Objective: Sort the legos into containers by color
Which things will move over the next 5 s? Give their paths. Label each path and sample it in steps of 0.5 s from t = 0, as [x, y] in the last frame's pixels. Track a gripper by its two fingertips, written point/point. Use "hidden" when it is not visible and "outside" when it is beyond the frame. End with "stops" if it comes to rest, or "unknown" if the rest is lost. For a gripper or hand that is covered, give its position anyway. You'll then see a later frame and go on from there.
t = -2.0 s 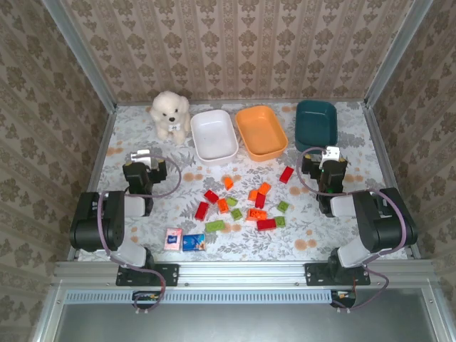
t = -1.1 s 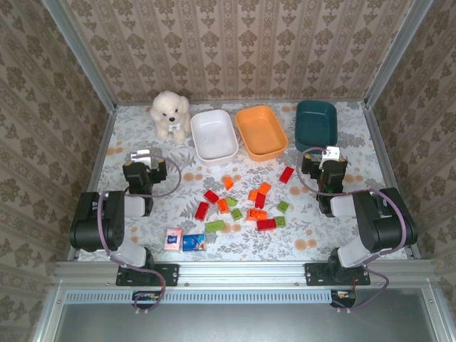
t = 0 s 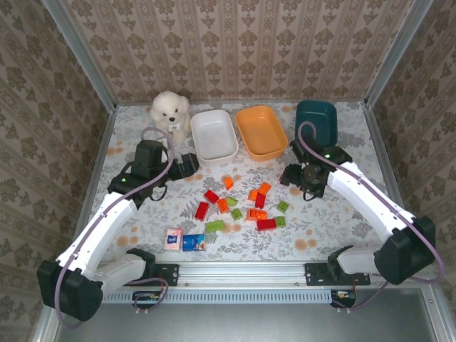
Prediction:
small green lego brick: [283, 207] [283, 207] [282, 207] hidden hidden [314, 133] hidden [314, 133] hidden hidden hidden
red lego brick: [202, 210] [202, 210] [202, 210] [202, 210] [202, 210] [202, 210] [202, 210] [202, 210] hidden hidden [212, 141]
robot's left gripper: [170, 168]/[194, 161] [193, 183]/[214, 182] [195, 184]/[216, 183] [194, 174]/[216, 170] [197, 162]/[219, 156] [193, 168]/[215, 161] [185, 206]/[204, 205] [192, 213]/[208, 217] [197, 213]/[206, 215] [198, 188]/[205, 189] [209, 141]/[215, 141]
robot's right gripper: [288, 182]/[310, 190] [276, 205]/[292, 213] [279, 206]/[286, 210] [301, 140]/[309, 143] [308, 129]/[315, 132] [307, 129]/[320, 136] [267, 132]/[281, 138] [259, 171]/[271, 174] [256, 169]/[268, 173] [254, 166]/[266, 169] [254, 151]/[266, 155]

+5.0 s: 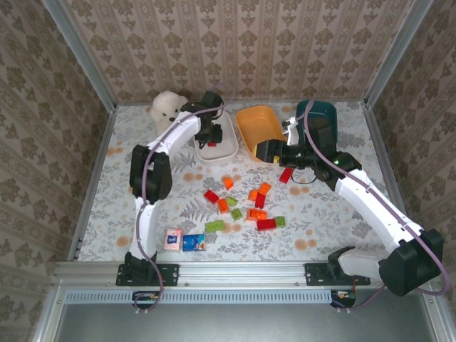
small orange lego brick: [264, 188] [264, 188] [264, 188] [264, 188] [264, 179] [264, 164] [263, 131] [261, 140] stops
red lego brick: [211, 196] [211, 196] [211, 196] [211, 196] [211, 196] [211, 196] [211, 196] [211, 196] [211, 196] [211, 196] [212, 186]
robot's left gripper: [209, 141]/[215, 141] [210, 143]/[221, 142] [206, 134]/[223, 132] [194, 159]/[212, 154] [181, 179]/[198, 173] [182, 181]/[199, 175] [186, 176]/[203, 170] [184, 181]/[202, 174] [187, 195]/[202, 184] [200, 199]/[214, 185] [207, 202]/[213, 196]
robot's right gripper: [254, 151]/[266, 155] [261, 156]/[274, 160] [266, 174]/[282, 179] [261, 185]/[277, 191] [261, 188]/[269, 192] [263, 162]/[270, 165] [261, 130]/[268, 132] [256, 137]/[267, 141] [247, 125]/[262, 128] [253, 175]/[267, 174] [258, 179]/[272, 178]

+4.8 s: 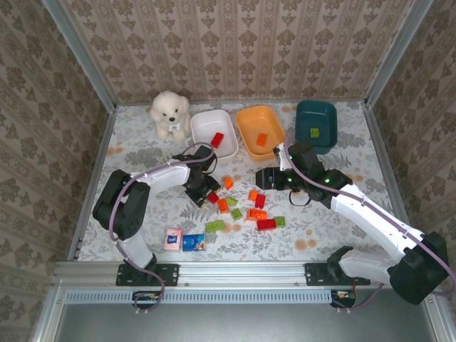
red lego brick: [211, 196] [213, 170] [212, 140] [210, 150] [211, 152] stops
small green lego brick: [280, 222] [280, 222] [280, 222] [280, 222] [280, 222] [280, 222] [280, 215] [303, 154] [308, 139] [306, 141] [304, 143]
robot's left gripper: [204, 203]/[214, 193] [207, 185]/[212, 182] [207, 137]/[212, 135] [206, 150]/[211, 148] [205, 153]/[215, 149] [209, 141]/[222, 136] [211, 163]/[224, 160] [214, 189]/[228, 188] [210, 189]/[224, 188] [206, 189]/[220, 187] [207, 192]/[221, 190]
robot's right gripper: [256, 178]/[270, 177] [265, 181]/[280, 180] [275, 180]/[291, 181] [280, 178]/[296, 184] [278, 201]/[291, 216] [278, 213]/[286, 228] [277, 215]/[280, 222] [307, 140]/[312, 146] [309, 136]/[315, 140] [304, 140]/[310, 143] [302, 127]/[314, 134]

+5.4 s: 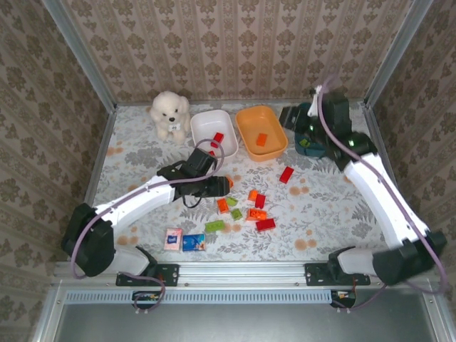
small orange lego brick: [228, 183] hidden [228, 183] [227, 185] hidden hidden [264, 151] [264, 152] [264, 152] [264, 152] hidden
robot's left gripper: [211, 190]/[226, 189] [218, 188]/[234, 187] [219, 188]/[235, 183] [223, 185]/[230, 183] [237, 158]/[244, 157] [260, 141]/[266, 141] [259, 147]/[268, 146] [256, 138]/[268, 137] [211, 113]/[223, 107] [177, 189]/[188, 183] [179, 193]/[191, 187]
robot's right gripper: [285, 113]/[300, 117] [277, 187]/[292, 187] [279, 190]/[294, 189] [279, 191]/[294, 191] [278, 180]/[294, 180] [285, 170]/[301, 171] [289, 169]/[305, 172] [292, 160]/[309, 164] [271, 158]/[288, 159] [234, 202]/[247, 196] [230, 200]/[239, 195]

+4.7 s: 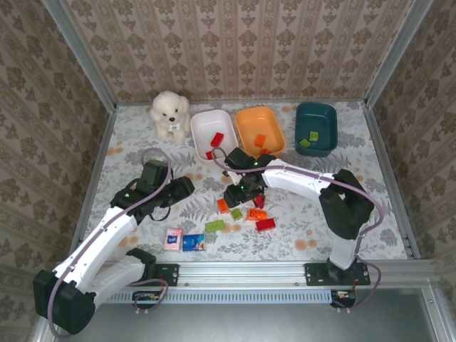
small green lego brick: hidden [231, 202] hidden hidden [234, 202] hidden hidden hidden [320, 141] stops
robot's left gripper: [178, 193]/[190, 186] [180, 194]/[192, 188] [183, 193]/[195, 187] [184, 191]/[196, 185] [185, 191]/[196, 185] [185, 191]/[197, 185] [201, 184]/[213, 180] [223, 169]/[236, 166] [227, 168]/[239, 167] [240, 175]/[253, 176] [247, 189]/[263, 193]
robot's right gripper: [231, 203]/[242, 198] [231, 200]/[238, 196] [230, 203]/[239, 197] [235, 199]/[246, 193] [231, 203]/[242, 196] [235, 203]/[242, 198] [261, 156]/[268, 154] [317, 134]/[324, 136] [317, 139]/[324, 142] [312, 123]/[325, 128] [306, 158]/[322, 164]

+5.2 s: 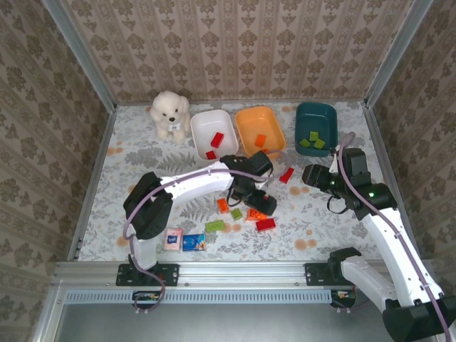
large orange lego brick: [256, 214] [256, 214] [257, 213] [258, 213] [260, 159] [260, 131] stops
red lego brick: [266, 224] [266, 224] [270, 226] [275, 228] stops
robot's left gripper: [247, 201]/[268, 211] [243, 205]/[253, 222] [250, 199]/[255, 219] [253, 212]/[254, 220] [249, 174]/[254, 180] [253, 121]/[260, 123] [252, 127]/[262, 127] [240, 107]/[254, 104] [189, 150]/[204, 144] [167, 198]/[182, 191] [170, 200]/[186, 193]
robot's right gripper: [306, 173]/[323, 178] [305, 176]/[321, 182] [305, 177]/[321, 182] [304, 176]/[320, 182] [303, 173]/[319, 178] [301, 171]/[316, 176] [300, 171]/[316, 177] [284, 169]/[301, 170] [239, 214]/[253, 205] [231, 219]/[246, 210] [236, 214]/[243, 210]

